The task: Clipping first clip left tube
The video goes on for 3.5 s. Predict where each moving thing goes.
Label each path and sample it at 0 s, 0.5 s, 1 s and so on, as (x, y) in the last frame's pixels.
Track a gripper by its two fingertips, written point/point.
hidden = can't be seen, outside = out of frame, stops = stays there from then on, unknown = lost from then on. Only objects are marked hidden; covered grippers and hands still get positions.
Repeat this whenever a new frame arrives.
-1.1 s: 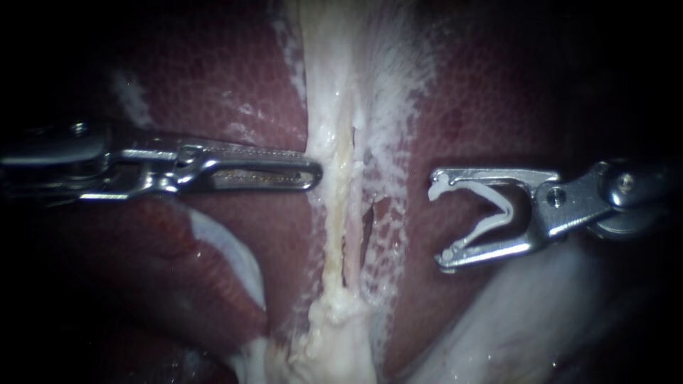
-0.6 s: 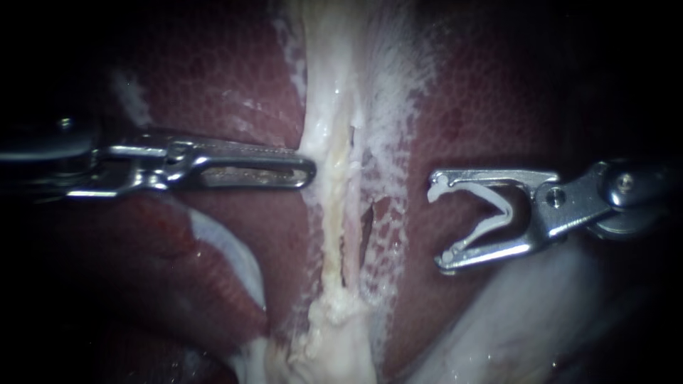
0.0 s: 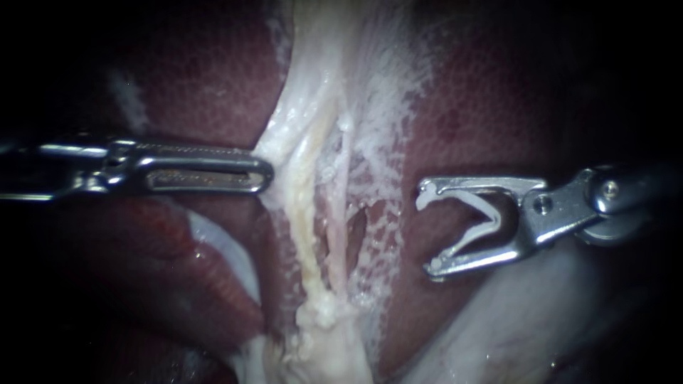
white surgical clip: (460, 224) (423, 242) (387, 261) (350, 279) (330, 297) (317, 311) (305, 314) (302, 313)
right gripper: (419, 185)/(427, 276) (385, 206)/(391, 292) (351, 228)/(354, 308) (317, 250)/(318, 324) (298, 268)/(297, 340) (284, 286)/(288, 354) (270, 289)/(277, 354) (267, 288)/(274, 352)

